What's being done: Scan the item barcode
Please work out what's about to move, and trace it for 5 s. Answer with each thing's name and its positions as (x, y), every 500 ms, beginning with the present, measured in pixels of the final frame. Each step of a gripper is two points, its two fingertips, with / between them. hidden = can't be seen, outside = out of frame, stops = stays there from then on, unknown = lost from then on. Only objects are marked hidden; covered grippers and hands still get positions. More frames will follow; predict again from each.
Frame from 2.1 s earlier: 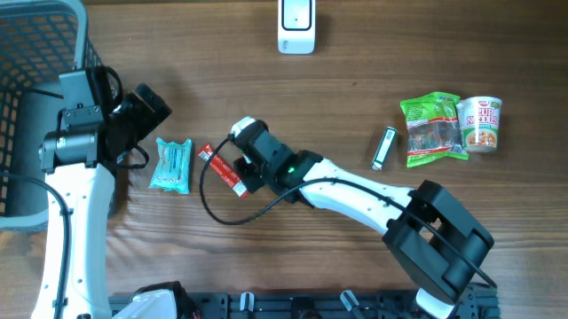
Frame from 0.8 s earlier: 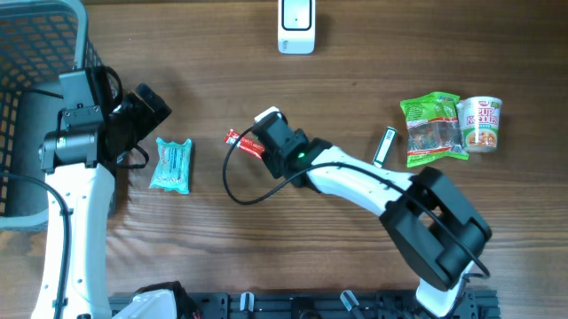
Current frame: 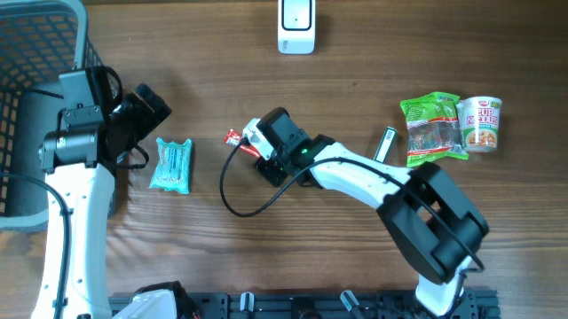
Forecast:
red stick sachet: (254, 148) (254, 148) (251, 151) (260, 135) (271, 122) (279, 133) (281, 132) (281, 136) (277, 142) (273, 135) (269, 125)
robot's left gripper: (127, 134)/(161, 102) (127, 134)/(161, 102) (127, 134)/(161, 102) (127, 134)/(161, 102) (127, 134)/(161, 102) (127, 134)/(161, 102) (127, 134)/(161, 102) (182, 122)/(214, 99) (250, 120)/(287, 112) (242, 118)/(264, 107) (253, 107)/(253, 107)
robot's right gripper: (257, 168)/(268, 155) (252, 163)/(267, 145) (259, 166)/(268, 152) (267, 138)/(268, 137) (283, 134)/(284, 134) (290, 152)/(290, 151) (290, 148)/(291, 147) (292, 147)/(292, 146) (282, 152)/(282, 151) (277, 141)/(277, 140) (278, 139)/(278, 139)

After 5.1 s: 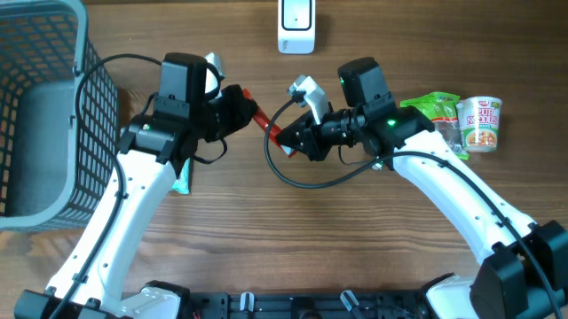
red stick sachet: (268, 123) (248, 102) (257, 107) (262, 109) (270, 111) (309, 62) hidden hidden (308, 24) stops
robot's left gripper: (253, 105)/(253, 105) (233, 77)/(233, 77) (250, 79)/(250, 80) (256, 83)/(256, 83) (236, 69)/(249, 71) (194, 72)/(220, 56) (174, 75)/(204, 55) stops
robot's right gripper: (276, 141)/(279, 136) (280, 129)/(280, 114) (285, 134)/(278, 123) (268, 141)/(266, 137) (268, 137)/(268, 137) (305, 96)/(305, 95) (340, 15)/(341, 14) (332, 3)/(333, 3) (323, 39)/(323, 38) (320, 41)/(320, 40) (316, 41)/(316, 40)

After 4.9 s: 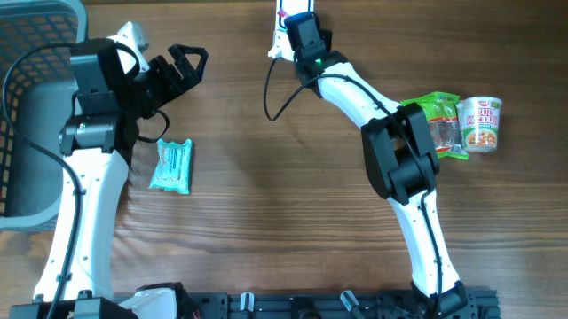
red stick sachet: (306, 27) (300, 16) (306, 14) (316, 15) hidden hidden hidden hidden (399, 139) stops
robot's left gripper: (173, 75)/(204, 54) (173, 75)/(204, 54) (173, 75)/(204, 54) (173, 75)/(204, 54) (173, 75)/(203, 54) (173, 75)/(203, 54) (173, 75)/(203, 54) (173, 75)/(203, 54) (176, 81)/(204, 62) (152, 153)/(185, 134) (141, 179)/(176, 156)
robot's right gripper: (316, 41)/(316, 41) (314, 28)/(314, 27) (330, 29)/(330, 29) (330, 28)/(331, 27) (344, 14)/(344, 13) (406, 84)/(407, 84) (389, 130)/(424, 128) (330, 115)/(360, 117) (300, 110)/(333, 116) (315, 104)/(351, 110) (315, 103)/(352, 110)

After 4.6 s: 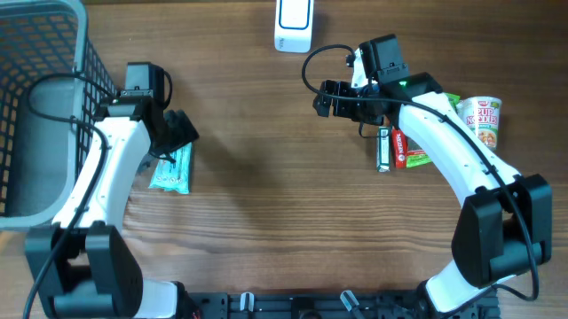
teal packet: (172, 166) (174, 165) (176, 164) (182, 161) (203, 150) (202, 150) (200, 135) (219, 135) (247, 150) (248, 152) (250, 155)
robot's left gripper: (150, 157)/(186, 138) (145, 179)/(179, 157) (203, 170)/(236, 159) (189, 169)/(218, 151) (188, 154)/(202, 138) (195, 149)/(195, 148) (182, 138)/(182, 138) (222, 151)/(222, 151) (253, 154)/(253, 154) (256, 158)/(274, 163) (254, 142)/(254, 142)
robot's right gripper: (315, 104)/(351, 110) (315, 103)/(352, 110) (315, 103)/(352, 110) (315, 103)/(352, 110) (315, 103)/(352, 109) (315, 103)/(352, 109) (315, 103)/(352, 109) (315, 103)/(352, 109) (315, 103)/(352, 109) (316, 95)/(353, 102) (331, 90)/(368, 98)

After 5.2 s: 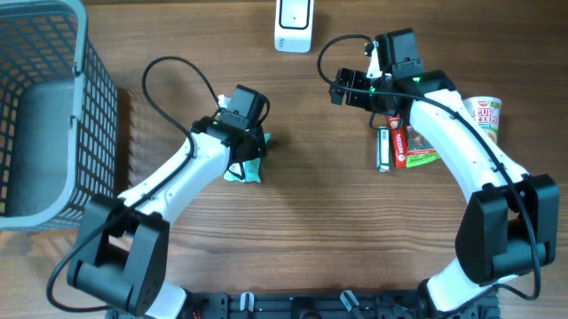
robot's left gripper: (247, 146)/(247, 146) (256, 153)/(257, 153) (230, 143)/(233, 143) (204, 151)/(204, 151) (192, 161)/(193, 161) (139, 171)/(139, 171) (90, 178)/(90, 178) (107, 164)/(114, 157) (168, 125)/(177, 122) (212, 141)/(212, 141) (243, 147)/(243, 147)
robot's right gripper: (331, 90)/(368, 98) (332, 89)/(369, 98) (331, 86)/(368, 96) (317, 86)/(348, 105) (297, 111)/(335, 119) (303, 113)/(341, 120) (304, 112)/(342, 120) (304, 112)/(342, 119) (304, 114)/(342, 121) (301, 132)/(331, 139) (300, 139)/(329, 147)

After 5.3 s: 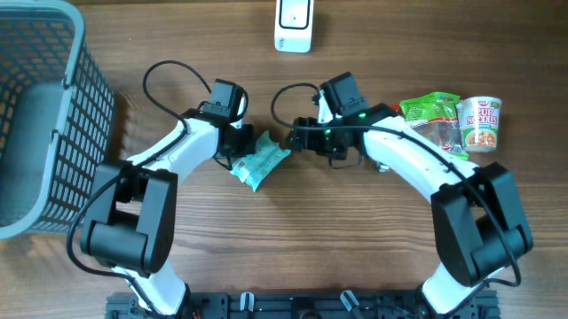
teal packet: (259, 161) (262, 162) (266, 164) (266, 164) (268, 164) (278, 163) (295, 159) (312, 155) (319, 150) (312, 139) (302, 115)
robot's left gripper: (244, 147)/(244, 147) (239, 157)/(239, 157) (237, 161)/(249, 159) (212, 146)/(229, 140) (211, 147)/(230, 140) (201, 145)/(234, 133) (182, 146)/(217, 129) (171, 138)/(208, 122) (159, 143)/(198, 127) stops
robot's right gripper: (285, 143)/(313, 148) (272, 151)/(301, 159) (272, 149)/(301, 159) (272, 147)/(294, 157) (276, 151)/(282, 154) (299, 140)/(300, 140) (306, 149)/(308, 149) (318, 135)/(320, 135) (326, 130)/(327, 130) (323, 120)/(324, 120) (312, 92)/(314, 91)

